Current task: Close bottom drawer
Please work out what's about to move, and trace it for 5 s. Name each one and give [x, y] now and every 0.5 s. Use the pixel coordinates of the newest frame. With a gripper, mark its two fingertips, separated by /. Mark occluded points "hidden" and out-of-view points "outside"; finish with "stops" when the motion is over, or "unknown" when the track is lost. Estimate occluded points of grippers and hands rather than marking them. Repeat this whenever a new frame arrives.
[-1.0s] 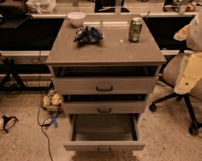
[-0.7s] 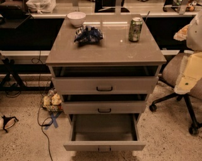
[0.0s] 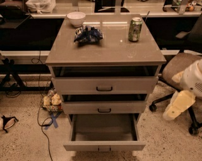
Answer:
white robot gripper with yellow fingers: [166, 118]/[173, 79] [154, 125]/[159, 98] [151, 125]/[156, 100] [149, 127]/[154, 106] [144, 135]/[151, 120] [140, 143]/[146, 135] [137, 149]/[139, 147] [134, 153]/[134, 154] [134, 153]/[134, 154] [132, 154]/[134, 154] [129, 153]/[130, 152]

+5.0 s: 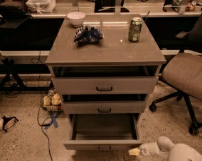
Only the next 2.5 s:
gray drawer with black handle: [104, 132] [104, 130] [104, 129] [104, 126] [104, 122] [104, 118]
white robot gripper with yellow fingers: [129, 153]/[130, 152] [125, 147]/[126, 148] [124, 145]/[125, 147] [122, 141]/[123, 140] [120, 135]/[120, 134] [117, 129]/[117, 127]

